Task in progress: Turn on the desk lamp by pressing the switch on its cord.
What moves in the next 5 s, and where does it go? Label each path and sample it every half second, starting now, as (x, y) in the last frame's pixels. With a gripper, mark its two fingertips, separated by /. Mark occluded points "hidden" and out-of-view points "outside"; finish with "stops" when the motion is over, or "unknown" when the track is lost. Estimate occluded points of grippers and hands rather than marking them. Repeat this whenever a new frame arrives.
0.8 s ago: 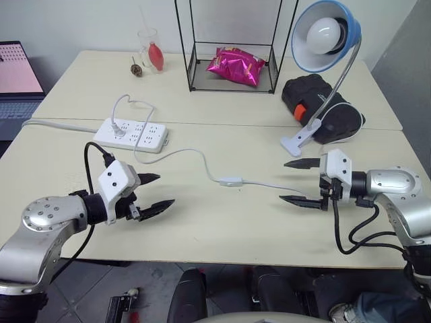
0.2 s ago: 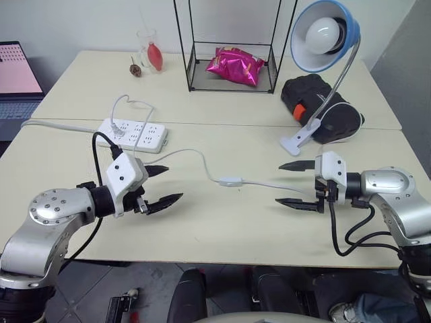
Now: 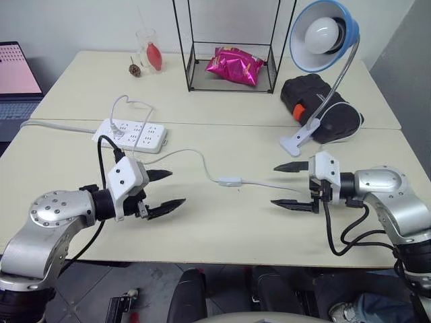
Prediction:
left gripper: (172, 173)/(186, 199) (182, 185)/(191, 213) (182, 185)/(191, 214) (183, 186)/(191, 215) (187, 178)/(195, 207) (205, 171)/(213, 201) (223, 172)/(229, 199) (226, 178)/(230, 195) (228, 183)/(230, 194) (225, 180)/(228, 196) (205, 177)/(210, 203)
right gripper: (273, 169)/(270, 201) (246, 172)/(244, 201) (239, 169)/(236, 194) (236, 173)/(234, 187) (237, 176)/(236, 183) (236, 179)/(236, 187) (234, 182)/(234, 191) (235, 182)/(235, 191) (237, 182)/(238, 191) (236, 183)/(237, 192) (230, 180)/(231, 188)

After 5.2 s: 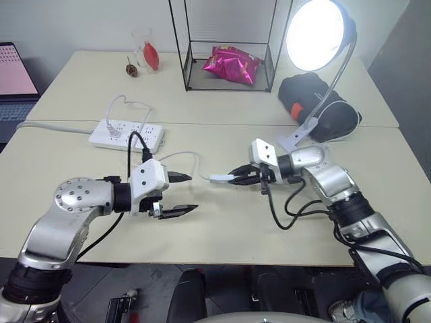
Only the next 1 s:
left gripper: (193, 178)/(199, 206) (181, 179)/(189, 206) (178, 174)/(187, 200)
right gripper: (228, 175)/(228, 182) (229, 172)/(229, 184) (254, 161)/(255, 187)

